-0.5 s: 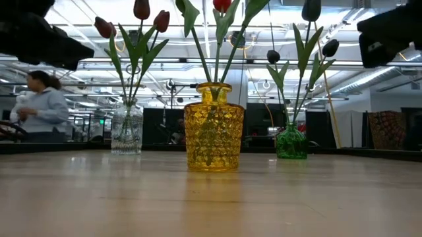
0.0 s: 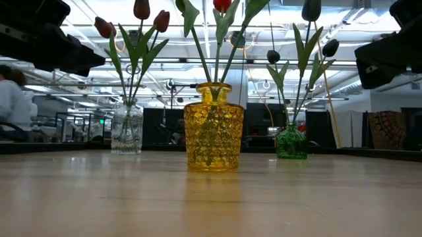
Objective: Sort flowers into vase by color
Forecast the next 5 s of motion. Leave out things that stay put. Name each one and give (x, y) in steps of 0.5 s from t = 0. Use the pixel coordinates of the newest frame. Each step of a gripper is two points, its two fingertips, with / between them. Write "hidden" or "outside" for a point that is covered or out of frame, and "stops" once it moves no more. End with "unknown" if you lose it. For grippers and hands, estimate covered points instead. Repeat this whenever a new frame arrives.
robot's left gripper: (102, 58)/(102, 58) (102, 72)/(102, 72) (96, 84)/(96, 84) (93, 70)/(93, 70) (90, 55)/(90, 55) (91, 56)/(91, 56) (93, 57)/(93, 57) (92, 57)/(92, 57) (91, 56)/(91, 56) (87, 48)/(87, 48) (85, 40)/(85, 40)
robot's right gripper: (355, 50)/(355, 50) (359, 56)/(359, 56) (359, 56)/(359, 56) (361, 52)/(361, 52) (364, 45)/(364, 45) (371, 47)/(371, 47) (368, 30)/(368, 30) (350, 48)/(350, 48) (348, 54)/(348, 54) stops

